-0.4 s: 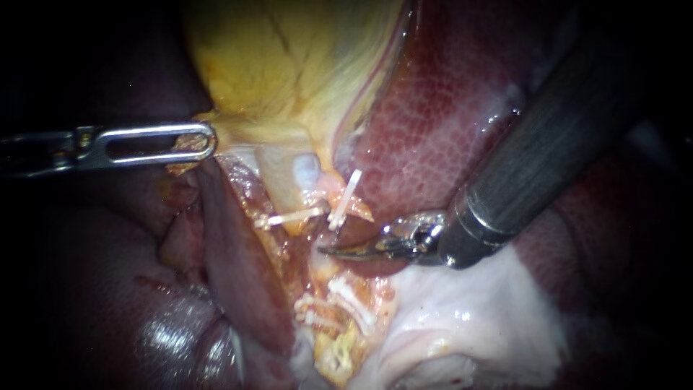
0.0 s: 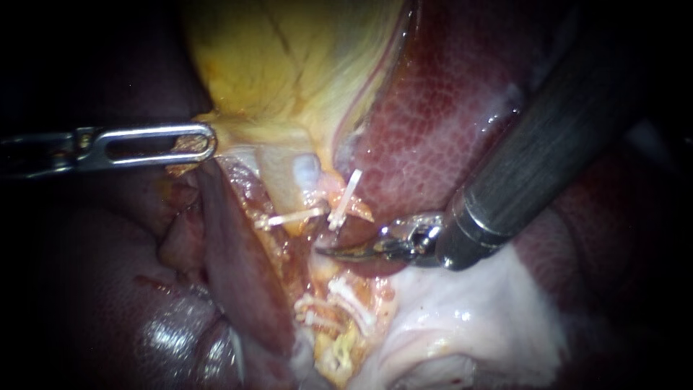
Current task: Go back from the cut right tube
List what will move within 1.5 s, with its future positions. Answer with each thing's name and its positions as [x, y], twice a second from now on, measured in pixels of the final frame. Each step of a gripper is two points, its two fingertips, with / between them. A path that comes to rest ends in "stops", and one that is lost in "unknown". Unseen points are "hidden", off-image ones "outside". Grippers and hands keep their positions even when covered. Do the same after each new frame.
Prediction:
left gripper (fenestrated grasper): [215, 139]/[214, 144] [215, 139]/[214, 144] [224, 144]/[223, 150] [233, 150]/[231, 156]
right gripper (curved scissors): [315, 249]/[314, 251] [322, 249]/[307, 285] [364, 222]/[356, 265] [406, 194]/[405, 245]

